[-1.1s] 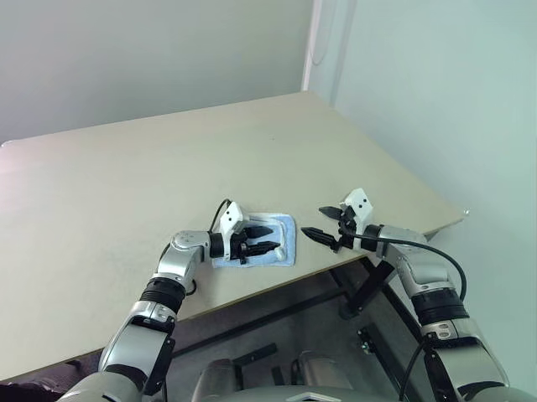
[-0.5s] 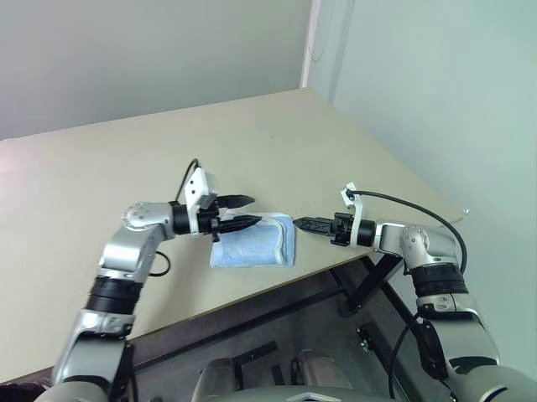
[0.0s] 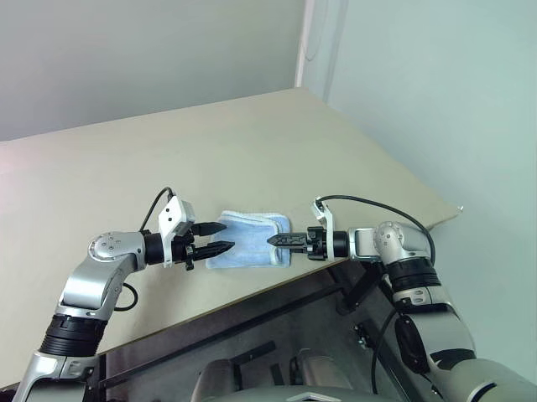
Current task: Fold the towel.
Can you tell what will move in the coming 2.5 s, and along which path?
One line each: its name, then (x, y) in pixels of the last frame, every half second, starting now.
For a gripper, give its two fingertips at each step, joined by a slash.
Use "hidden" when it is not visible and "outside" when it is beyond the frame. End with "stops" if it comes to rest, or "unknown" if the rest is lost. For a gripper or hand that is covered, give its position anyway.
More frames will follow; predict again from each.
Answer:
light blue towel: (250, 240) (248, 240) (221, 182) (205, 202) (205, 211) (204, 216)
left gripper: (227, 226)/(235, 244) (217, 218)/(227, 233) (164, 237)/(179, 249) (109, 259)/(128, 265) (120, 260)/(139, 267) (137, 257)/(155, 266)
right gripper: (271, 242)/(267, 240) (266, 246)/(263, 245) (241, 177)/(238, 175) (217, 197)/(215, 195) (243, 212)/(240, 222) (271, 217)/(268, 243)

